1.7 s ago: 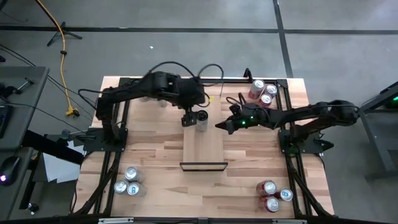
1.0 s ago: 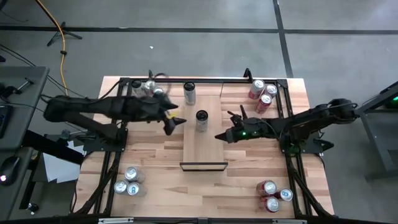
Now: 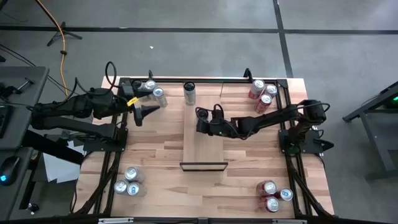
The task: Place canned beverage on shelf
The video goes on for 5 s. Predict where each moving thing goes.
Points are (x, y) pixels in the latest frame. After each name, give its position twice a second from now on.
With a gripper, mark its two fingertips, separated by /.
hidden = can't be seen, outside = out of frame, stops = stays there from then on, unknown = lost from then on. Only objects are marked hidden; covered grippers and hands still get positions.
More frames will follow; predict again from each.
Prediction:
slim silver can with black top: (202, 119) (204, 109) (206, 99) (206, 97) stops
robot's left gripper: (153, 92)/(158, 104) (155, 92)/(161, 103) (159, 93)/(166, 103) stops
robot's right gripper: (198, 125)/(198, 125) (200, 110)/(200, 110) (198, 112)/(198, 112) (215, 108)/(215, 108) (214, 102)/(214, 102) (210, 103)/(210, 103) (214, 100)/(214, 100) (211, 99)/(211, 99) (209, 104)/(209, 104) (206, 110)/(206, 110) (204, 104)/(204, 104)

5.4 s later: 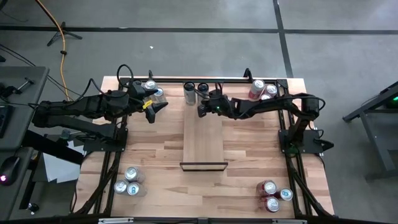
robot's left gripper: (158, 91)/(166, 101) (158, 91)/(166, 101) (158, 91)/(166, 101) (158, 90)/(166, 101) (158, 90)/(165, 101) (159, 96)/(163, 107) (160, 92)/(164, 103) (159, 90)/(163, 100) (160, 91)/(164, 102) (164, 101)/(164, 113) (150, 77)/(159, 82)
robot's right gripper: (202, 102)/(202, 102) (204, 106)/(204, 106) (206, 99)/(206, 99) (205, 97)/(205, 97) (210, 95)/(210, 95) (219, 93)/(219, 93) (219, 103)/(220, 103) (220, 110)/(220, 101) stops

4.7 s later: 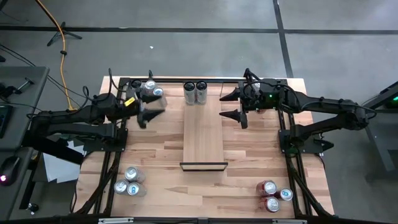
slim silver can with black top: (141, 91) (141, 91) (141, 91) (141, 91) (141, 91) (138, 90) (138, 87) (157, 96) (180, 110) (194, 118) (199, 120)
robot's left gripper: (162, 95)/(164, 106) (133, 77)/(145, 81) (124, 77)/(137, 77) (129, 86)/(141, 85) (131, 86)/(143, 84) (134, 87)/(140, 86) (123, 79)/(129, 79) (140, 83)/(146, 85) (178, 107)/(181, 112) (194, 114)/(195, 121) (199, 113)/(201, 120)

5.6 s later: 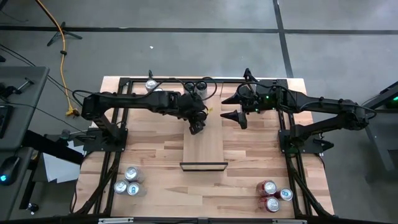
slim silver can with black top: (201, 120) (201, 121) (201, 121) (201, 120) (201, 120) (201, 120) (201, 120) (203, 114) (205, 105) (209, 100) (212, 97)
robot's left gripper: (199, 113)/(202, 119) (201, 114)/(204, 121) (201, 114)/(204, 121) (201, 107)/(206, 119) (187, 98)/(192, 111) (169, 99)/(174, 109) (168, 97)/(174, 107) (168, 95)/(174, 105) stops
robot's right gripper: (221, 115)/(222, 103) (221, 115)/(222, 103) (221, 115)/(222, 103) (221, 115)/(222, 103) (217, 118)/(218, 108) (209, 133)/(209, 132) (197, 128)/(197, 128) (199, 118)/(199, 118) (203, 108)/(203, 108) (203, 105)/(203, 105) (205, 99)/(205, 99)

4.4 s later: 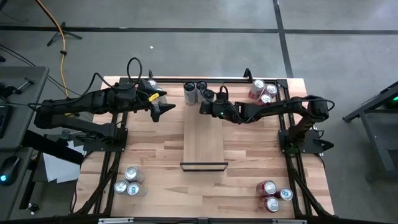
slim silver can with black top: (208, 101) (211, 98) (213, 95) stops
robot's right gripper: (203, 106)/(203, 106) (205, 99)/(205, 99) (205, 103)/(205, 103) (214, 102)/(214, 102) (215, 97)/(215, 97) (222, 93)/(222, 93) (235, 98)/(235, 98) (235, 100)/(236, 100) (255, 96)/(266, 95) (263, 97)/(276, 98) (260, 99)/(273, 99)

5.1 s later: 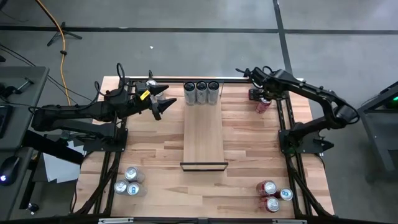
dark red soda can: (264, 103) (262, 103) (247, 109) (232, 114) (216, 120) stops
robot's left gripper: (169, 87)/(175, 97) (169, 87)/(175, 97) (170, 89)/(175, 100) (167, 85)/(173, 95) (167, 85)/(173, 95) (167, 85)/(173, 95) (167, 85)/(173, 95) (168, 87)/(174, 97) (172, 93)/(175, 104) (172, 93)/(175, 104) (173, 97)/(175, 109)
robot's right gripper: (258, 99)/(271, 99) (256, 102)/(269, 100) (250, 107)/(260, 103) (224, 120)/(228, 110) (214, 124)/(217, 113) (211, 125)/(214, 112) (214, 125)/(216, 110) (230, 125)/(234, 111) (228, 128)/(229, 119) (227, 123)/(227, 123) (223, 122)/(223, 122)

